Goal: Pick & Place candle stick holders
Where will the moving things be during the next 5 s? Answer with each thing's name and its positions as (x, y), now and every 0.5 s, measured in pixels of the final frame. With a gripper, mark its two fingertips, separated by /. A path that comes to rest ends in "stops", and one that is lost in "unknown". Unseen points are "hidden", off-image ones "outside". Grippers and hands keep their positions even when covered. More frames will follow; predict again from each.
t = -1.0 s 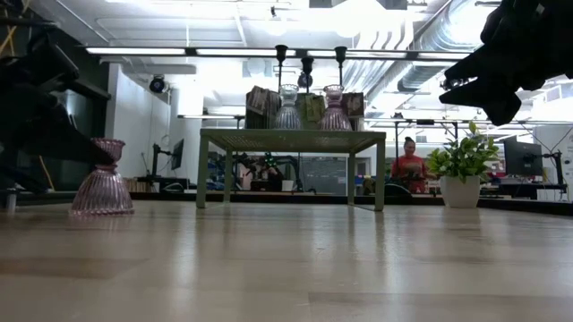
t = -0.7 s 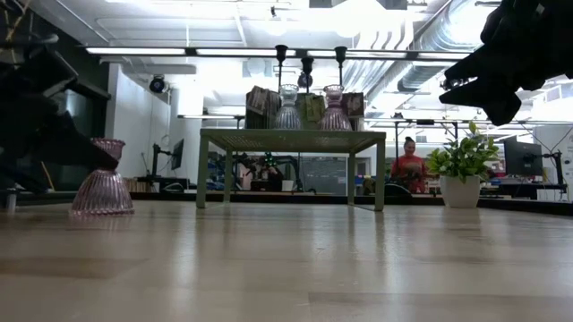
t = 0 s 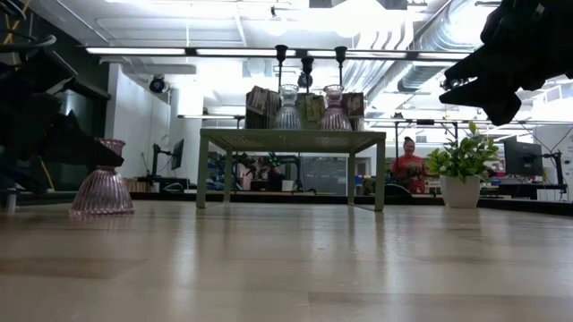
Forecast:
pink ribbed glass candlestick holder: (103, 177) (109, 165) (124, 137) (182, 96) (222, 85) (228, 97) (233, 104) (236, 107) stops
robot's left gripper: (119, 160)/(123, 160) (120, 159)/(123, 158) (137, 127)/(141, 124) (193, 83)/(199, 81) (230, 78)/(236, 75) (237, 92)/(242, 89) (244, 100)/(249, 98) (244, 102)/(249, 100) (243, 102)/(249, 100) (241, 103)/(248, 101) (246, 98)/(252, 95)

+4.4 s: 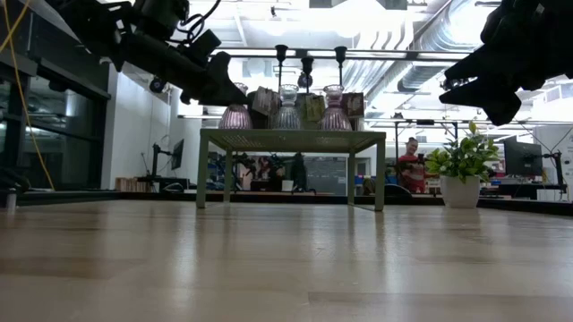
robot's left gripper: (242, 103)/(249, 100) (246, 98)/(252, 95) (244, 98)/(251, 96) (244, 98)/(251, 96) (244, 97)/(253, 94) (243, 76)/(252, 71) (225, 60)/(225, 51) (184, 66)/(184, 66) (136, 54)/(136, 54) (133, 67)/(133, 67) (134, 77)/(134, 77)

